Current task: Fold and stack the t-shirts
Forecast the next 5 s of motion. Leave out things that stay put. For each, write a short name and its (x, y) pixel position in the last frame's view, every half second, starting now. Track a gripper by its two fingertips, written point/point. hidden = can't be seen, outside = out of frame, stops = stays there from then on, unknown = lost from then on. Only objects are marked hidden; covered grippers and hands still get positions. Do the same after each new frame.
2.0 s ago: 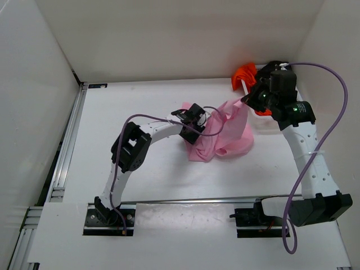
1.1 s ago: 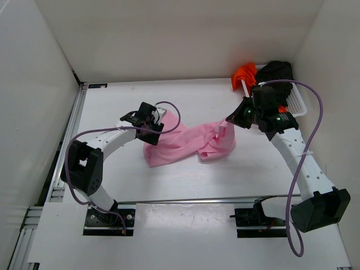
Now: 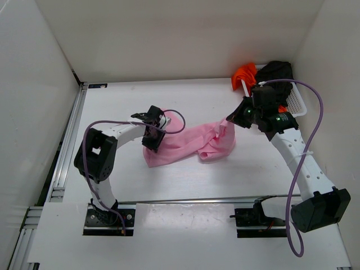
pink t-shirt: (188, 140) (188, 140) (189, 140) (186, 110) (172, 103) (175, 154) (175, 153) (174, 151) (174, 149) (174, 146) (173, 145)
robot's left gripper: (152, 149)/(157, 151) (150, 148)/(157, 151) (154, 149)/(154, 149) (119, 70)/(119, 70) (104, 94)/(104, 94) (109, 174)/(109, 174) (107, 175)/(107, 175) (106, 171)/(106, 171) (108, 170)/(108, 170) stops
robot's right gripper: (228, 118)/(228, 118) (228, 118)/(228, 118) (229, 118)/(229, 118) (241, 50)/(241, 50) (239, 106)/(239, 106) (229, 184)/(229, 184) (227, 170)/(227, 170) (225, 156)/(225, 156) (224, 151)/(224, 151) (221, 143)/(221, 143) (219, 133)/(219, 133)

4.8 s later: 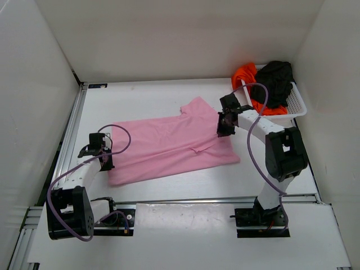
pink t-shirt: (174, 145) (173, 143) (173, 143) (173, 146) (174, 152) (175, 161) (175, 163) (175, 163) (175, 163) (175, 163) (173, 166)
robot's left gripper: (108, 168)/(108, 168) (106, 167)/(107, 167) (88, 165)/(106, 160) (102, 181)/(111, 178) (105, 181)/(105, 181) (97, 188)/(109, 184) (94, 130)/(108, 126) (108, 128)/(121, 124) (114, 128)/(122, 126) (121, 129)/(121, 129) (113, 123)/(113, 123)
robot's right gripper: (220, 136)/(220, 136) (222, 132)/(227, 134) (227, 148)/(245, 155) (230, 155)/(234, 157) (236, 178)/(236, 178) (238, 191)/(245, 197) (224, 118)/(236, 123) (210, 112)/(220, 116) (208, 118)/(208, 118) (211, 123)/(211, 123) (221, 131)/(221, 131)

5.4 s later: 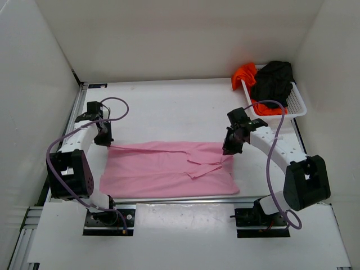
robot's left gripper: (109, 145)/(109, 145) (113, 155)/(113, 155) (113, 155)/(113, 155) (113, 155)/(113, 155) (113, 155)/(113, 155) (112, 154)/(112, 154) (107, 152)/(107, 152) (110, 160)/(110, 160) (107, 161)/(110, 162) (108, 134)/(124, 136) (180, 155)/(187, 162)
robot's right gripper: (224, 153)/(224, 153) (218, 157)/(221, 158) (214, 158)/(220, 160) (216, 159)/(222, 161) (217, 160)/(219, 160) (220, 153)/(220, 153) (225, 154)/(225, 154) (223, 165)/(223, 165) (223, 166)/(223, 166) (221, 161)/(221, 161) (218, 154)/(218, 154)

